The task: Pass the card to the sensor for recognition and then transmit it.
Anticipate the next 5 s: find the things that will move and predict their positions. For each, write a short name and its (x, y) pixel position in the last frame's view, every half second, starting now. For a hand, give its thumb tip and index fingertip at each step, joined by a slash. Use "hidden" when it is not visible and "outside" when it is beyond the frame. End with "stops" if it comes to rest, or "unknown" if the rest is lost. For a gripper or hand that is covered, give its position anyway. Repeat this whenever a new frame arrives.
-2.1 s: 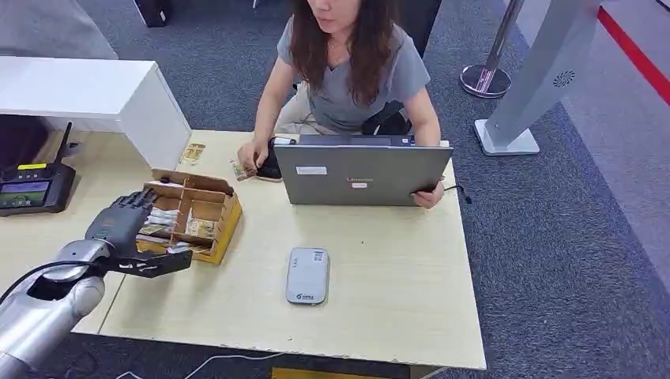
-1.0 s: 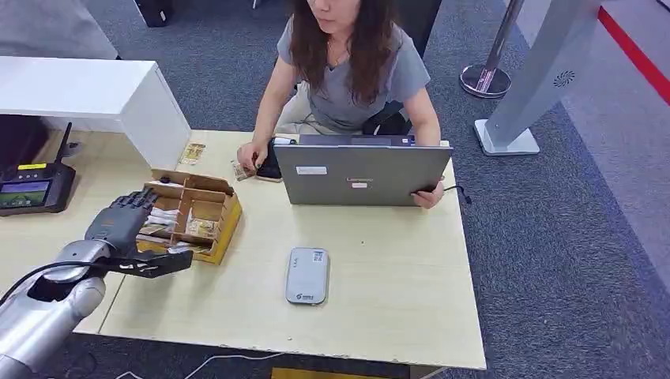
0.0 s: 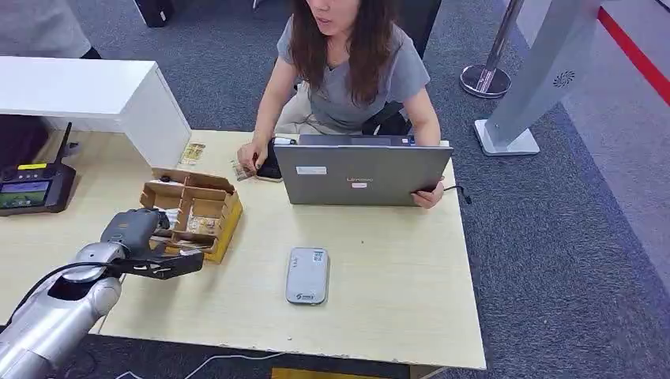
yellow cardboard box with dividers: (191, 216) (178, 208) (178, 208) (180, 207) (182, 207) (186, 210) (189, 212) stops
green and gold card: hidden hidden hidden hidden hidden hidden hidden hidden hidden (152, 232) (149, 275)
robot hand: (163, 244)/(167, 222) (165, 241)/(165, 224) (166, 241)/(166, 224) (168, 233)/(167, 217) (167, 226)/(166, 205) (161, 232)/(160, 196) (155, 237)/(153, 187) (152, 242)/(151, 184) (153, 246)/(155, 190) (154, 250)/(159, 196) (155, 250)/(160, 196)
human hand on the left: (256, 165)/(251, 172) (231, 164)/(221, 162) (214, 165)/(189, 162) (214, 162)/(182, 163) (219, 164)/(182, 174) (224, 169)/(190, 179) (230, 174)/(198, 183) (233, 177)/(203, 185) stops

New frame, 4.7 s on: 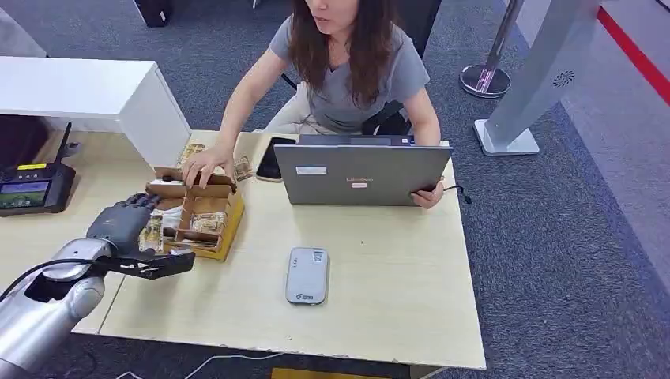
green and gold card: (152, 232) (147, 304) stops
gold patterned card: hidden hidden hidden hidden hidden hidden hidden hidden (187, 209) (183, 169) (168, 142)
robot hand: (154, 251)/(160, 198) (155, 249)/(159, 195) (167, 247)/(174, 193) (187, 241)/(191, 189) (186, 236)/(190, 203) (185, 231)/(190, 217) (183, 227)/(188, 216) (181, 222)/(187, 211) (180, 201)/(187, 191) (166, 159)/(172, 151) (148, 131)/(155, 126)
human hand on the left: (233, 178)/(202, 186) (234, 179)/(202, 185) (225, 165)/(194, 172) (198, 169)/(176, 176) (199, 167)/(175, 174) (200, 166)/(174, 172) (201, 165)/(173, 170) (203, 165)/(171, 169) (205, 159)/(179, 163) (201, 137)/(189, 149) (177, 138)/(170, 138)

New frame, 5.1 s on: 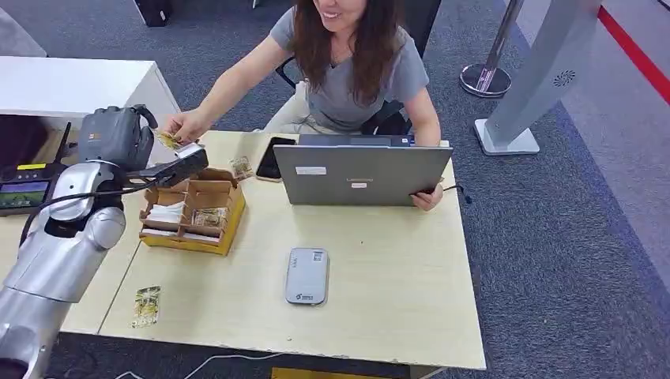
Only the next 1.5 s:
gold patterned card: (169, 140) (178, 132) (208, 116) (224, 131)
robot hand: (149, 131)/(156, 126) (155, 138)/(151, 106) (161, 151)/(140, 88) (155, 158)/(118, 89)
human hand on the left: (176, 137)/(169, 136) (182, 128)/(172, 126) (207, 114)/(199, 119) (228, 134)/(219, 138)
human hand on the right: (436, 185)/(415, 194) (436, 185)/(415, 194) (436, 186)/(415, 195) (392, 139)/(393, 151)

